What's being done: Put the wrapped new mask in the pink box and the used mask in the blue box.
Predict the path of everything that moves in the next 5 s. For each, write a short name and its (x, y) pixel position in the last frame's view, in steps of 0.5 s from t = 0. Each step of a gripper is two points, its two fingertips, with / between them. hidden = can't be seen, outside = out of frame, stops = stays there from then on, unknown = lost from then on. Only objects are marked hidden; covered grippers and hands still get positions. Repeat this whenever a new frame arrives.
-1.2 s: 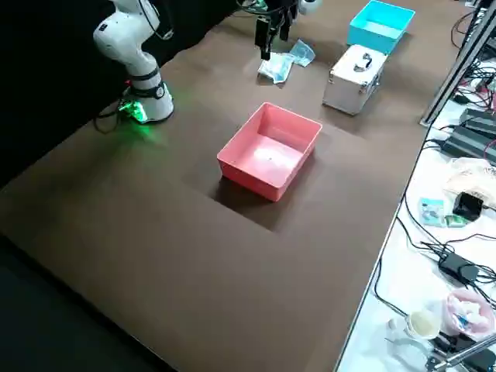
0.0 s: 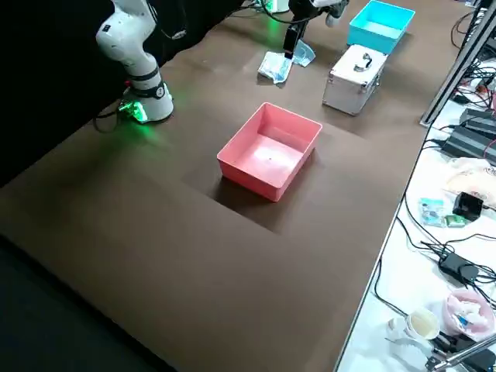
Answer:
unwrapped blue mask: (301, 53) (301, 53) (301, 53) (301, 53) (301, 53) (303, 53) (306, 53) (309, 53) (327, 35) (347, 17) (366, 3)
robot's left gripper: outside outside (334, 16)/(343, 12) (314, 33)/(323, 28) (305, 48)/(314, 43) (298, 54)/(306, 49) (302, 53)/(303, 53) (308, 49)/(309, 49) (319, 31)/(319, 30) (334, 13)/(334, 13) outside
robot's right gripper: (289, 57)/(299, 37) (294, 63)/(304, 42) (300, 71)/(310, 50) (289, 70)/(299, 51) (279, 72)/(287, 56) (273, 84)/(283, 69) (270, 81)/(280, 68) (265, 82)/(273, 70) (265, 78)/(270, 71) (269, 73)/(269, 72) (274, 63)/(274, 63)

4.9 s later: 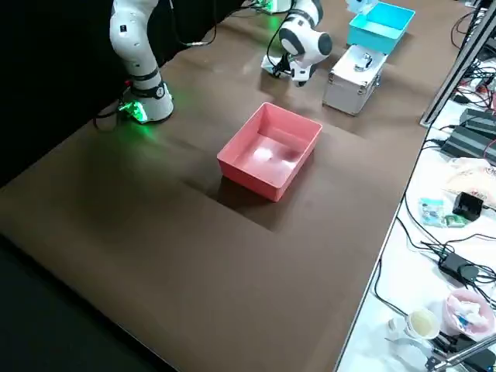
wrapped new mask: (279, 66) (285, 74) (289, 85) (282, 109) (274, 134) (270, 150) stops
unwrapped blue mask: (361, 3) (380, 4) (395, 5) (390, 14) (385, 23) (382, 29) stops
robot's left gripper: outside outside (395, 1)/(395, 1) (385, 15)/(386, 15) (381, 25)/(382, 25) (383, 24)/(387, 21) outside outside outside stops
robot's right gripper: (274, 70)/(274, 69) (280, 56)/(281, 55) (285, 88)/(286, 88) (271, 135)/(271, 134) (257, 152)/(260, 149) (259, 153)/(272, 133) (284, 128)/(297, 103) (289, 97)/(303, 72) (280, 83)/(296, 59) (289, 68)/(304, 46) (283, 63)/(297, 45)

